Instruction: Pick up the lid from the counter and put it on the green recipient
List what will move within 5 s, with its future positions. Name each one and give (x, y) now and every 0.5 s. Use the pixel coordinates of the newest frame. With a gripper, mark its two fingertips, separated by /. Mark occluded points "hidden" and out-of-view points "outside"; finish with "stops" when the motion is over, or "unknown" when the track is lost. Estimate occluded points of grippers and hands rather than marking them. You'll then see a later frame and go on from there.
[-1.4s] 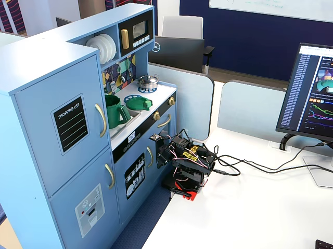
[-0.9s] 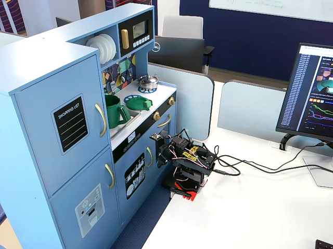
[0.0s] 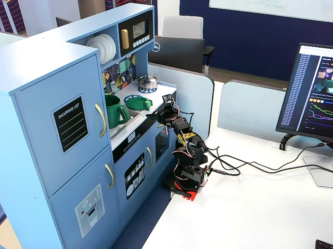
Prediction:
green lid: (139, 104) (139, 104) (139, 104) (139, 104) (128, 93) (117, 83) (112, 91) (112, 97) stops
black robot gripper: (146, 116)/(148, 115) (144, 108)/(145, 106) (138, 105)/(145, 102) (143, 104)/(146, 102) (133, 94)/(136, 92) (123, 84)/(126, 81) (116, 92)/(120, 89) (115, 96)/(119, 94) (116, 98)/(122, 94) (127, 114)/(132, 110) (141, 133)/(143, 131)

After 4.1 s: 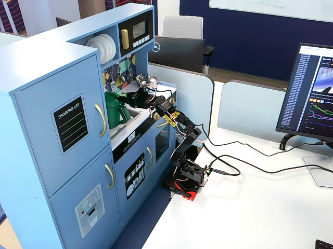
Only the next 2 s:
black robot gripper: (117, 99)/(122, 93) (130, 118)/(134, 114) (143, 137)/(146, 135) (151, 152)/(153, 150) (155, 163)/(157, 161)

